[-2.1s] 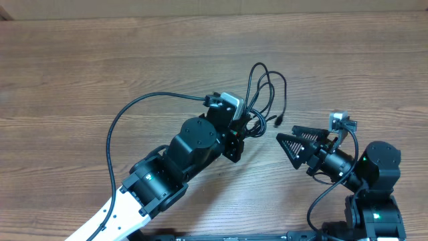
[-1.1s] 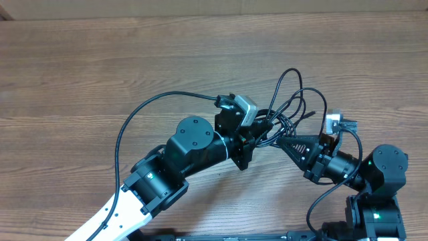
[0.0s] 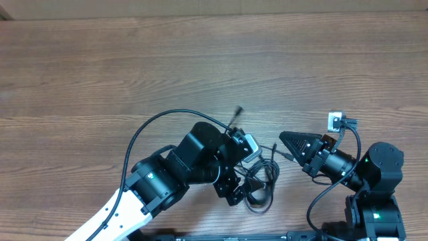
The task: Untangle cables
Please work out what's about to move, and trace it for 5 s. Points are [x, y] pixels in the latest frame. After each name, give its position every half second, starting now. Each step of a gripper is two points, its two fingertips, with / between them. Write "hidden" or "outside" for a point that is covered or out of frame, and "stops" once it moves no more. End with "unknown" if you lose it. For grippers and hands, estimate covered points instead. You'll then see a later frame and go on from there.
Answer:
tangled black cables: [259, 175] [262, 177] [262, 177] [263, 177] [263, 177] [263, 173] [253, 145] [249, 125] [259, 128] [258, 133] [246, 127]
robot's left gripper: [243, 152]/[261, 185] [238, 158]/[254, 193] [237, 168]/[254, 195] [239, 157]/[261, 177] [237, 151]/[259, 168] [255, 162]/[258, 165] [248, 132]/[248, 132] [242, 120]/[242, 120] [253, 122]/[253, 122] [242, 113]/[242, 113] [219, 111]/[219, 111]
robot's right gripper: [281, 135]/[282, 134] [282, 133]/[293, 134] [294, 128]/[314, 140] [296, 127]/[315, 140] [296, 127]/[315, 139] [297, 125]/[316, 138] [290, 123]/[307, 129] [273, 146]/[284, 133] [276, 145]/[277, 142] [272, 163]/[272, 163] [270, 160]/[278, 138]

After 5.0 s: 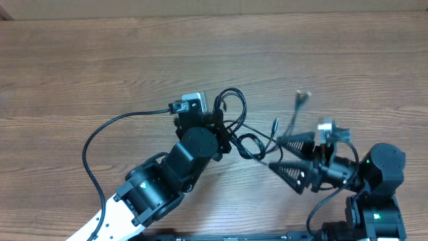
tangled black cables: [246, 127] [237, 124] [262, 136] [253, 131] [259, 139] [286, 157] [290, 157] [285, 154] [277, 149] [268, 145] [263, 144]
robot's left gripper: [219, 111]/[219, 111] [223, 109]/[223, 109] [259, 125]/[259, 125] [250, 116]/[250, 116] [259, 126]/[259, 126] [291, 147]/[291, 147] [293, 165]/[293, 165] [273, 147]/[273, 147] [245, 128]/[245, 128] [196, 103]/[196, 103] [168, 110]/[200, 105]
robot's right gripper: [270, 164]/[277, 140] [276, 139]/[290, 131] [276, 139]/[289, 129] [275, 140]/[288, 129] [275, 139]/[289, 130] [278, 135]/[295, 131] [299, 134]/[322, 147] [308, 133]/[332, 149] [310, 132]/[333, 149] [305, 130]/[327, 145] [304, 130]/[326, 145]

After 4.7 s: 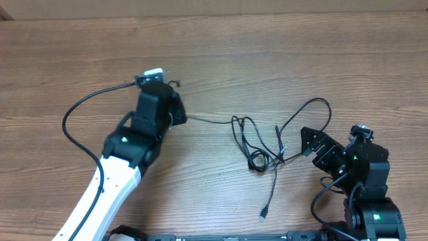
tangled black cables: [264, 144] [263, 143] [260, 142] [258, 141] [255, 137] [252, 133] [249, 131] [247, 130] [245, 129] [257, 132] [265, 134]
robot's left gripper: [171, 99]/[172, 98] [195, 125]/[221, 133] [231, 149]/[248, 170] [246, 152]/[258, 171] [250, 151]/[261, 169] [256, 161]/[257, 162] [244, 120]/[245, 120] [240, 110]/[240, 110] [250, 113]/[251, 113] [273, 117]/[273, 117] [285, 119]/[285, 118]
robot's right gripper: [304, 130]/[326, 145] [304, 130]/[326, 145] [304, 130]/[326, 145] [304, 130]/[326, 145] [304, 130]/[326, 144] [304, 130]/[326, 144] [295, 126]/[316, 135] [283, 132]/[302, 133] [272, 149]/[283, 133] [271, 154]/[280, 135] [274, 149]/[279, 139]

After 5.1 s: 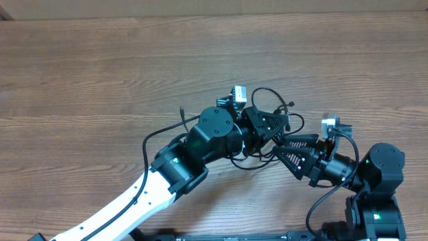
tangled black cables: [266, 134] [265, 134] [264, 134] [266, 134] [266, 134] [264, 135] [256, 138] [248, 138] [244, 132] [243, 126] [243, 123]
robot's left gripper: [286, 120]/[286, 120] [286, 129]/[293, 121] [260, 110]/[271, 106] [255, 134]/[271, 129] [261, 135]/[272, 133] [268, 130]/[268, 130] [266, 129]/[266, 129] [243, 136]/[243, 136] [232, 122]/[232, 122] [232, 108]/[232, 108] [237, 104]/[237, 104]
robot's right gripper: [274, 148]/[279, 139] [277, 143]/[277, 143] [279, 140]/[279, 140] [280, 139]/[280, 139] [280, 138]/[280, 137] [277, 141]/[277, 140] [272, 147]/[285, 135] [278, 138]/[295, 133] [286, 126]/[310, 130] [254, 114]/[284, 107] [252, 115]/[265, 109]

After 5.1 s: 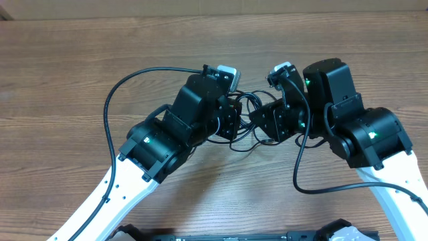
tangled black cables: [243, 122] [231, 120] [219, 119] [223, 119] [215, 119] [217, 120] [223, 122] [227, 121] [241, 120] [259, 125] [268, 134]
robot's left gripper: [239, 105]/[239, 105] [228, 106]/[228, 106] [205, 101]/[206, 101] [224, 100]/[224, 100] [205, 105]/[205, 105] [211, 107]/[211, 107] [216, 109]/[216, 109] [223, 106]/[223, 106] [237, 107]/[237, 107] [231, 112]/[231, 112] [216, 116]/[216, 116]
robot's right gripper: [253, 116]/[263, 111] [254, 114]/[254, 114] [250, 110]/[257, 107] [246, 113]/[246, 113] [243, 115]/[243, 115] [241, 114]/[255, 106] [249, 104]/[265, 101] [250, 107]/[264, 104] [259, 103]/[276, 104] [316, 116]/[335, 124] [339, 115]/[357, 128]

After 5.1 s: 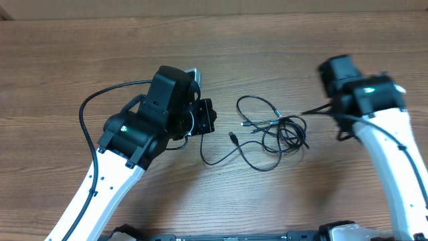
tangled black cables: [270, 135] [270, 135] [270, 135] [270, 135] [270, 135] [270, 135] [268, 134] [258, 131] [249, 128] [264, 110] [282, 95]
robot's left gripper: [214, 114]/[214, 114] [218, 106]/[218, 106] [220, 100]/[221, 100] [221, 100]/[221, 100] [221, 99]/[221, 99] [221, 99]/[221, 99] [222, 98]/[222, 97] [221, 98]/[222, 98] [221, 99]/[221, 99] [221, 100]/[221, 100] [236, 92]/[245, 89]
robot's right gripper: [358, 116]/[374, 132] [378, 108]/[390, 125] [316, 116]/[333, 129] [305, 119]/[325, 137] [294, 124]/[316, 138] [294, 124]/[316, 138] [286, 130]/[308, 144] [276, 128]/[287, 133] [278, 132]/[278, 132] [295, 92]/[295, 92] [322, 73]/[322, 73]

